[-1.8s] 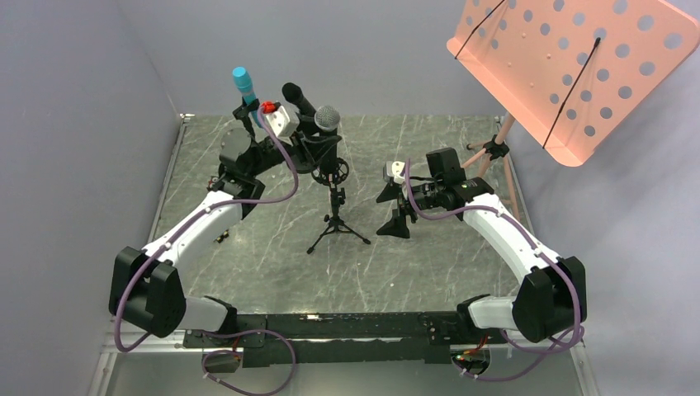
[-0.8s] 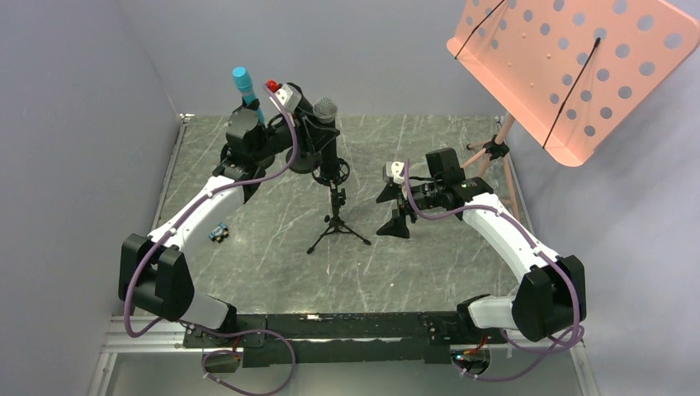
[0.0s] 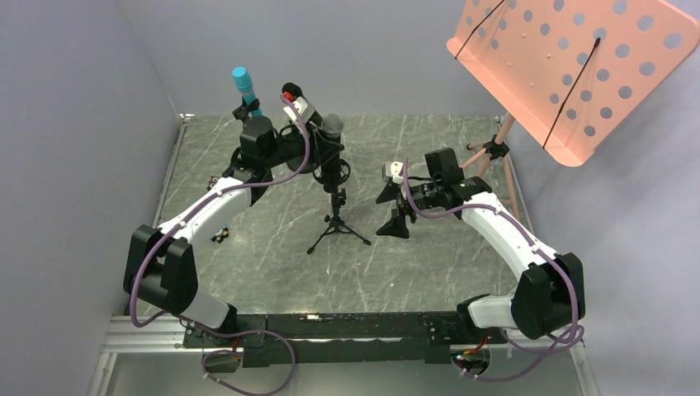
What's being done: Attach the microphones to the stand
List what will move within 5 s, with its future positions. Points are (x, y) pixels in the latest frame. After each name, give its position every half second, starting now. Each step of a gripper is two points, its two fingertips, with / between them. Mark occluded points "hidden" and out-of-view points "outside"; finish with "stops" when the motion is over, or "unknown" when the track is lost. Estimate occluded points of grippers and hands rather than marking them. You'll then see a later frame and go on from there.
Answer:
black microphone with silver head: (331, 153) (331, 157) (328, 165) (329, 170) (329, 171) (329, 171) (329, 171) (329, 171) (337, 162) (347, 121) (355, 98)
black tripod stand with shock mount: (336, 208) (336, 208) (336, 208) (336, 208) (336, 208) (336, 208) (336, 208) (336, 208) (339, 200) (350, 160) (360, 138)
robot's left gripper: (337, 139)/(344, 147) (337, 142)/(344, 150) (333, 154)/(340, 161) (332, 158)/(341, 166) (315, 152)/(337, 168) (285, 187)/(309, 199) (317, 219)/(333, 237) (340, 204)/(350, 216) (345, 203)/(348, 207) (359, 154)/(362, 158) (369, 130)/(372, 133)

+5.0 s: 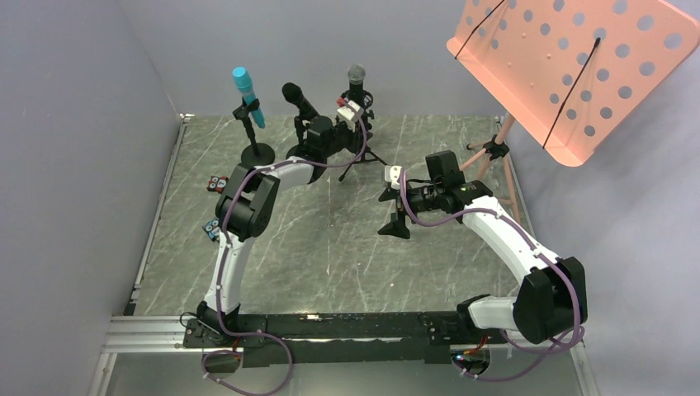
small red owl toy: (220, 184) (220, 184) (220, 184) (220, 184) hidden hidden (220, 184) (218, 185) (220, 168) (226, 161) (226, 161)
robot's left gripper: (370, 131)/(373, 133) (371, 133)/(375, 136) (372, 136)/(382, 145) (353, 140)/(373, 155) (283, 164)/(311, 177) (225, 194)/(247, 173) (211, 200)/(232, 183) (212, 194)/(227, 180) (215, 174)/(229, 167) (212, 164)/(235, 158) (189, 190)/(215, 173)
robot's right gripper: (378, 231)/(379, 200) (379, 232)/(380, 201) (381, 230)/(383, 199) (386, 226)/(389, 195) (395, 218)/(401, 188) stops

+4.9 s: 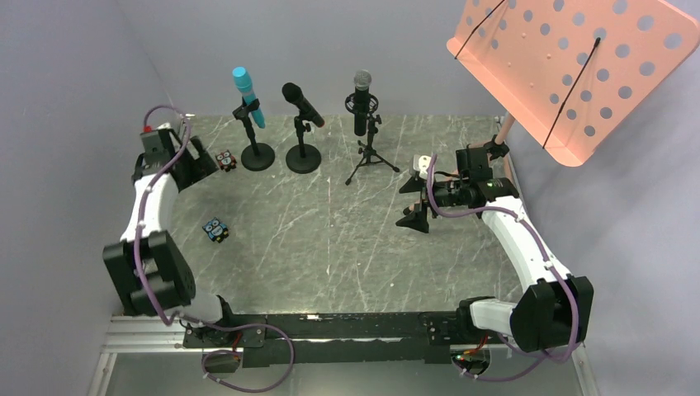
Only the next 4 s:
small blue owl toy: (217, 231) (217, 231) (219, 230) (217, 209) (212, 190) (208, 175) stops
robot's left gripper: (189, 184)/(217, 169) (210, 244)/(233, 223) (209, 232)/(225, 218) (211, 220)/(223, 212) (201, 174)/(215, 166) (197, 177)/(220, 163) (190, 177)/(220, 166) (212, 185)/(241, 184) (214, 186)/(246, 192)
robot's right gripper: (396, 222)/(399, 191) (397, 222)/(399, 189) (397, 222)/(399, 189) (397, 223)/(399, 190) (397, 224)/(399, 191) (396, 224)/(398, 193) (402, 203)/(411, 172) (410, 184)/(431, 160) (421, 171)/(449, 156)

